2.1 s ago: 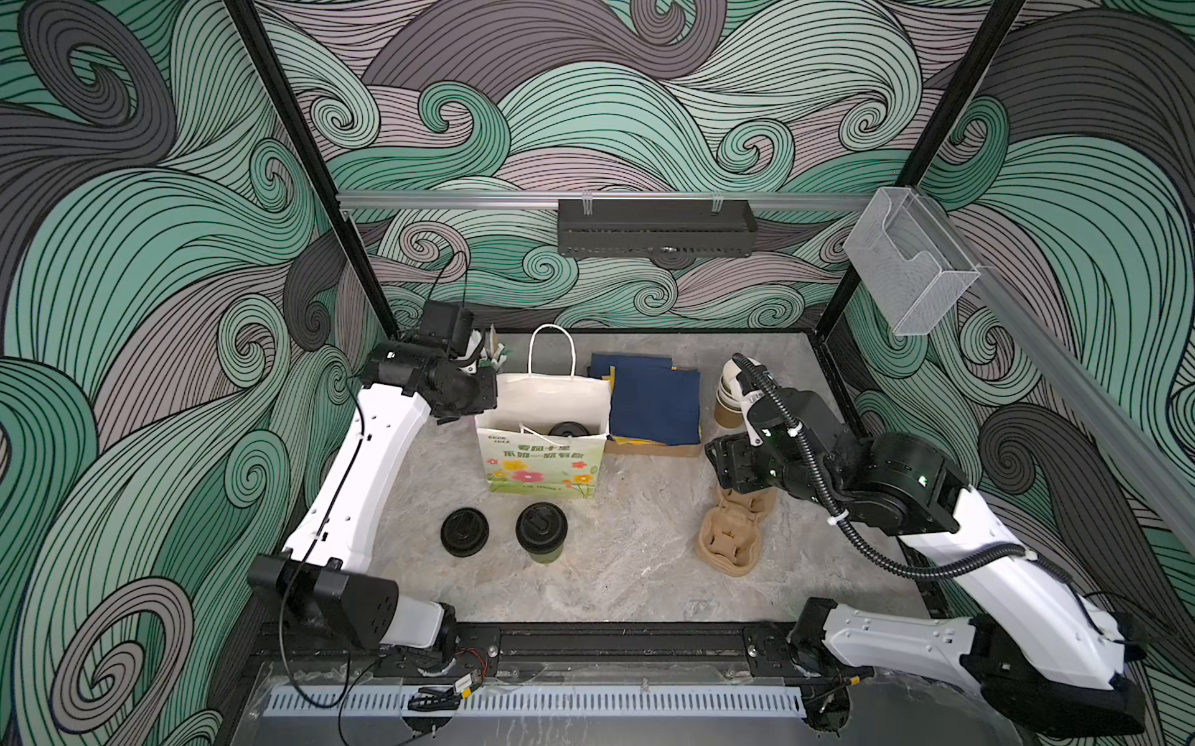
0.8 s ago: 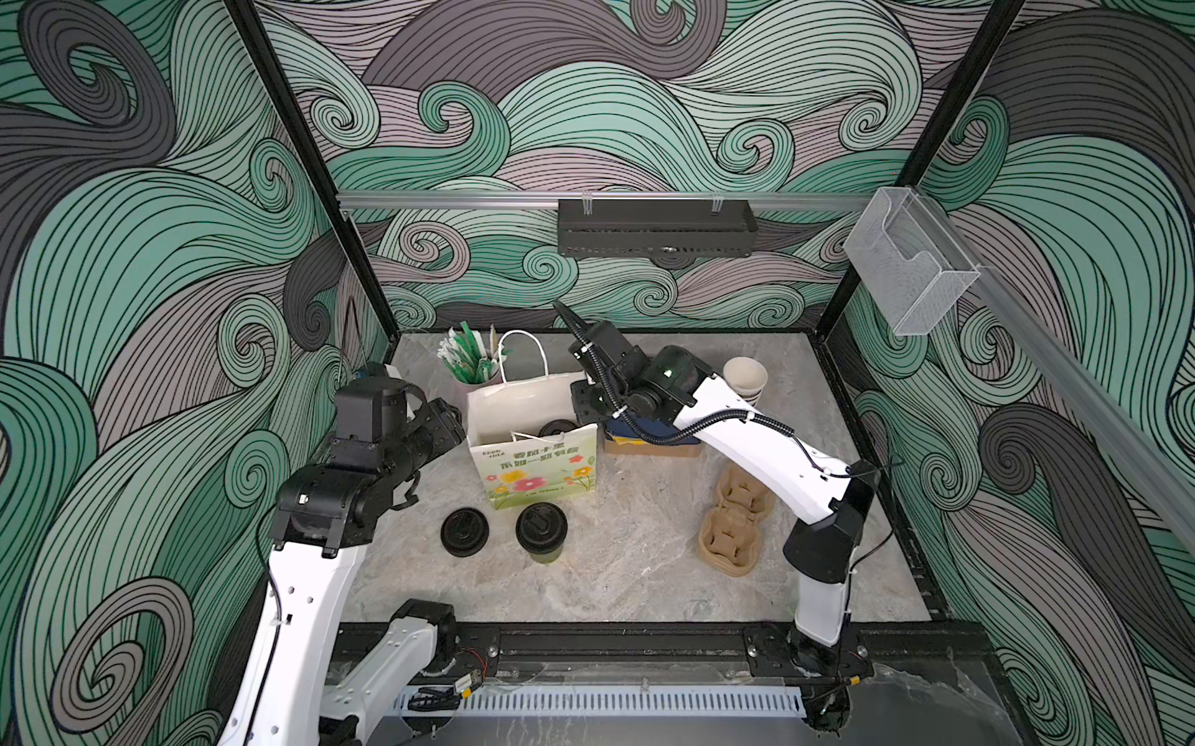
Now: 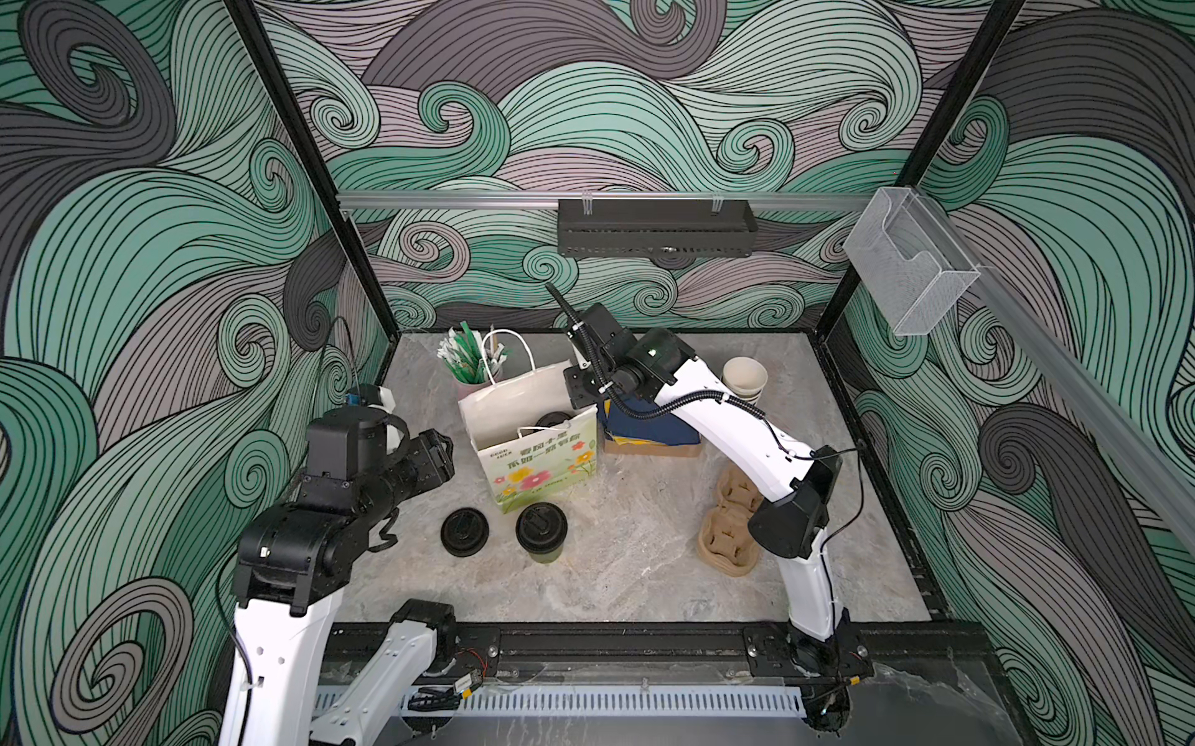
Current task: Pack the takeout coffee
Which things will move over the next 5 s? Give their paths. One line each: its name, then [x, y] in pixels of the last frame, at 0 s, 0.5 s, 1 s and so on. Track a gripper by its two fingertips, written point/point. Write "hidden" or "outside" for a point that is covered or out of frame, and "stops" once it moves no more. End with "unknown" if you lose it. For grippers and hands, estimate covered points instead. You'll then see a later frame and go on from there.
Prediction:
white floral paper bag: [530, 436] [527, 431] [527, 431] [527, 431] [527, 431] [534, 425] [538, 421] [543, 420] [555, 416] stops
robot's left gripper: [415, 456]/[452, 441] [429, 435]/[474, 424] [447, 386]/[486, 373] [442, 386]/[480, 370] [435, 389]/[472, 372] [427, 396]/[465, 379] [434, 402]/[472, 385] [451, 408]/[487, 391] [477, 401]/[509, 385] [490, 402]/[520, 386] [479, 414]/[511, 397]
robot's right gripper: [580, 386]/[580, 386] [573, 357]/[594, 351] [581, 415]/[607, 414] [542, 404]/[565, 422] [538, 404]/[544, 411] [564, 379]/[564, 380] [572, 370]/[572, 370] [583, 363]/[583, 363] [586, 362]/[606, 376] [592, 413]/[625, 416] [579, 413]/[603, 413]

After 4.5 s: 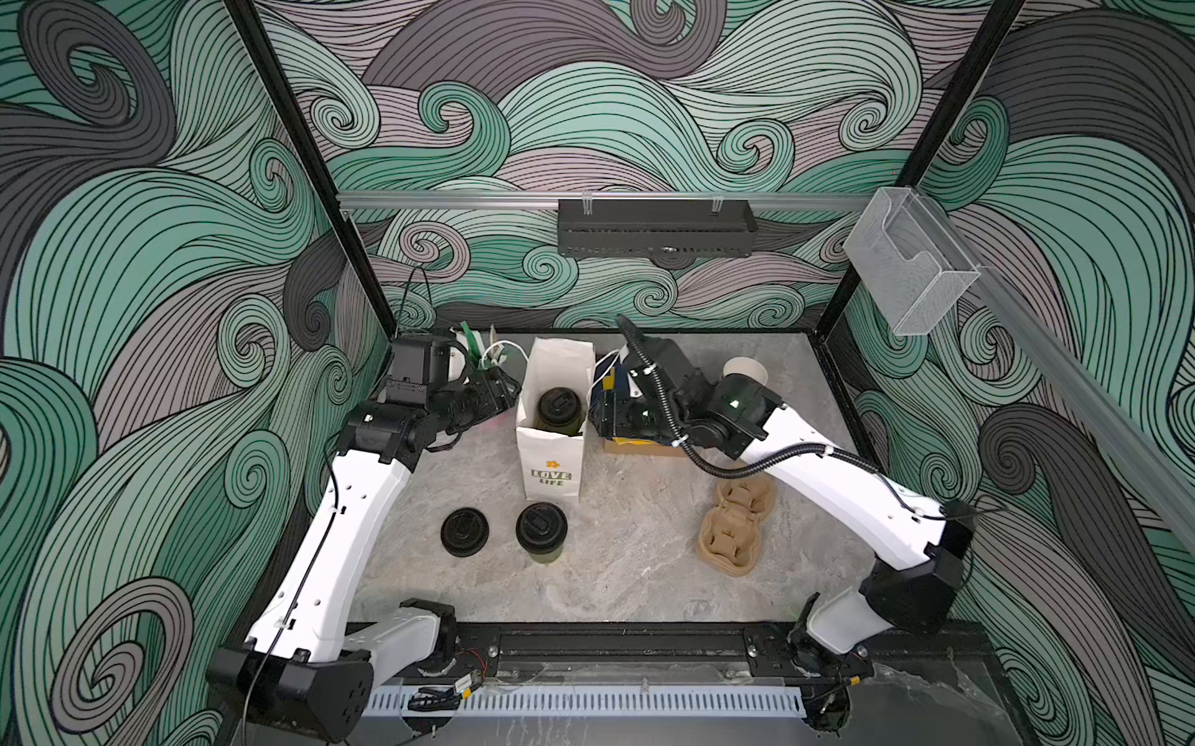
white floral paper bag: [555, 416] [555, 416] [555, 416] [561, 421] [577, 438] [592, 451] [603, 456] stops
green coffee cup with black lid: [558, 412] [558, 412] [558, 412] [561, 416] [572, 432] [582, 443] [589, 448] stops
robot's left gripper: [490, 402]/[520, 386] [479, 414]/[511, 397] [469, 426]/[502, 407] [474, 433]/[506, 413] [482, 428]/[514, 409] [485, 425]/[517, 407] [469, 452]/[502, 431] [458, 493]/[491, 470] [388, 484]/[421, 452] [310, 532]/[344, 489] [313, 536]/[346, 494]
robot's right gripper: [592, 413]/[625, 416] [579, 413]/[603, 413] [587, 408]/[596, 408] [594, 408]/[595, 408] [612, 416]/[612, 416] [632, 429]/[633, 429] [632, 434]/[650, 430] [631, 438]/[660, 423] [534, 558]/[557, 522] [524, 545]/[555, 510] [524, 534]/[556, 505]

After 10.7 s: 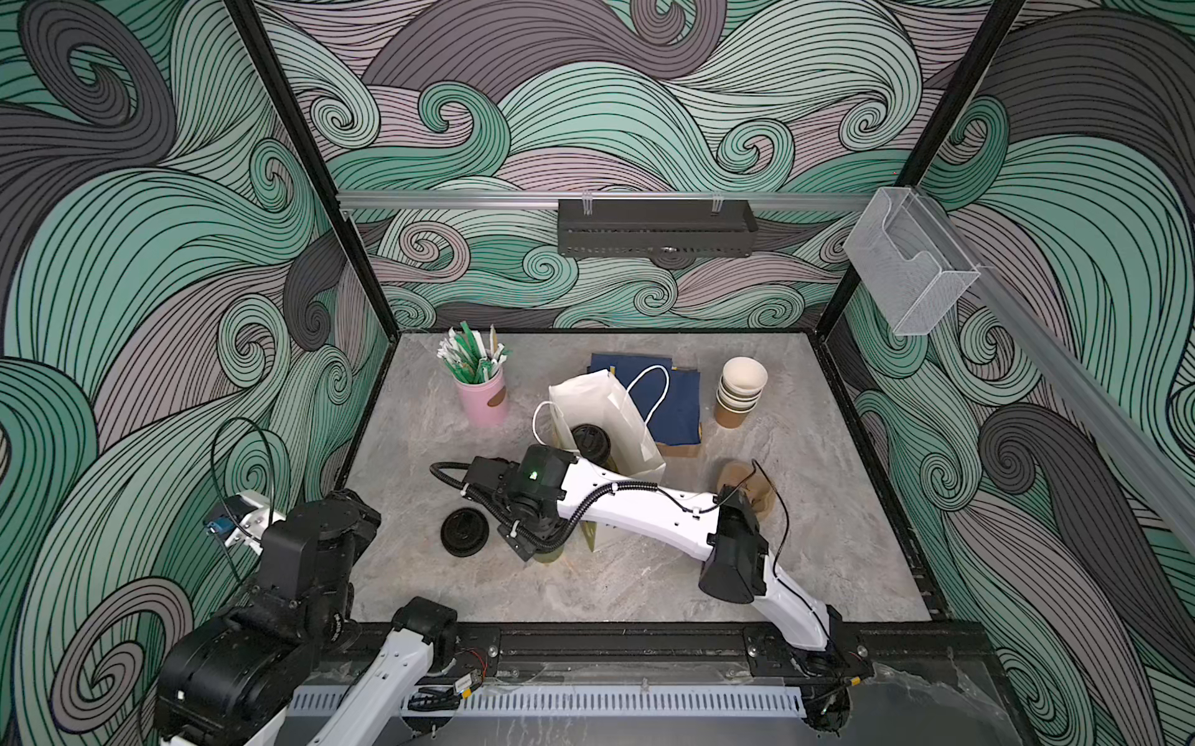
green coffee cup with black lid: [541, 533] [544, 533] [545, 535] [549, 546] [584, 565] [629, 548] [637, 479] [624, 435] [616, 442] [611, 456] [609, 461]
robot's left gripper: [322, 530]/[354, 489] [322, 529]/[354, 488] [323, 528]/[356, 488] [338, 520]/[372, 481] [410, 471]/[444, 443] [496, 424]/[523, 404] [535, 431]/[550, 421] [545, 440]/[546, 440] [552, 461]/[554, 460] [539, 453]/[547, 447] [541, 449]/[543, 447]
robot's right gripper: [526, 540]/[558, 509] [527, 542]/[559, 511] [527, 540]/[557, 513] [531, 547]/[557, 520] [573, 575]/[597, 540] [643, 561]/[669, 528] [644, 488]/[677, 465] [632, 416]/[669, 406] [607, 440]/[642, 426] [595, 454]/[627, 438] [596, 460]/[628, 444]

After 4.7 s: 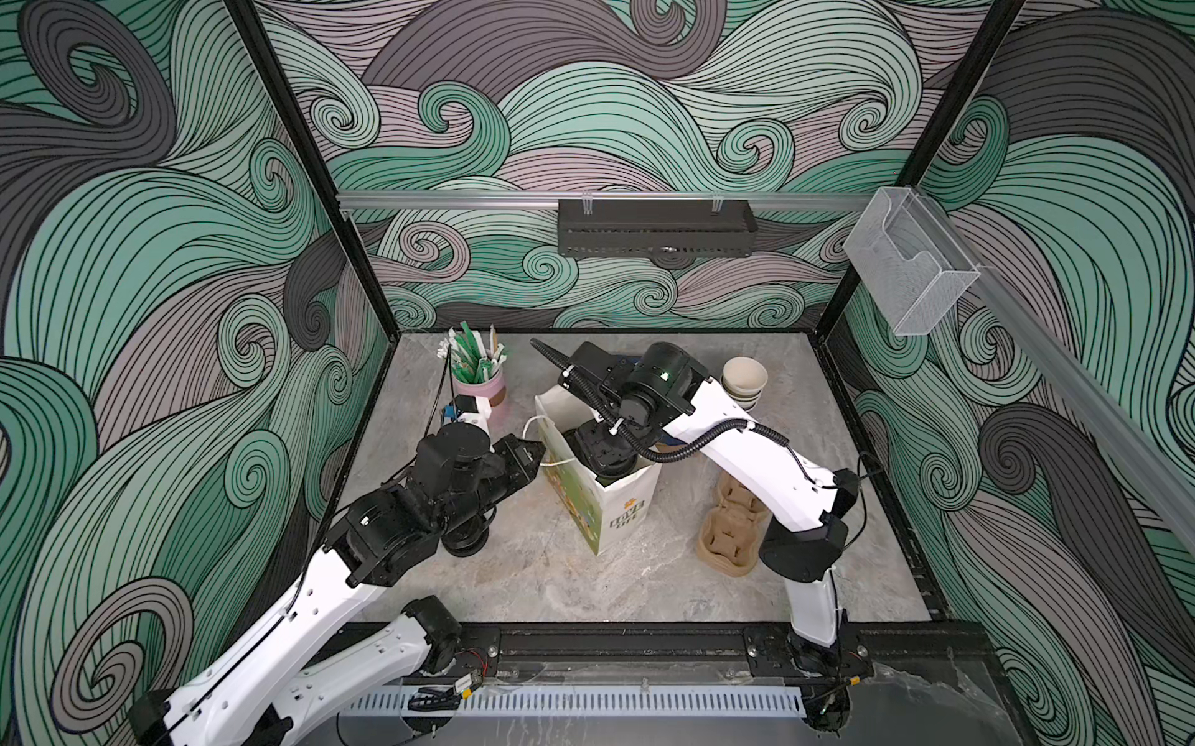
robot's right gripper: [593, 457]/[626, 440] [597, 464]/[628, 448] [597, 473]/[628, 457] [595, 473]/[625, 458] [593, 477]/[622, 461] stops

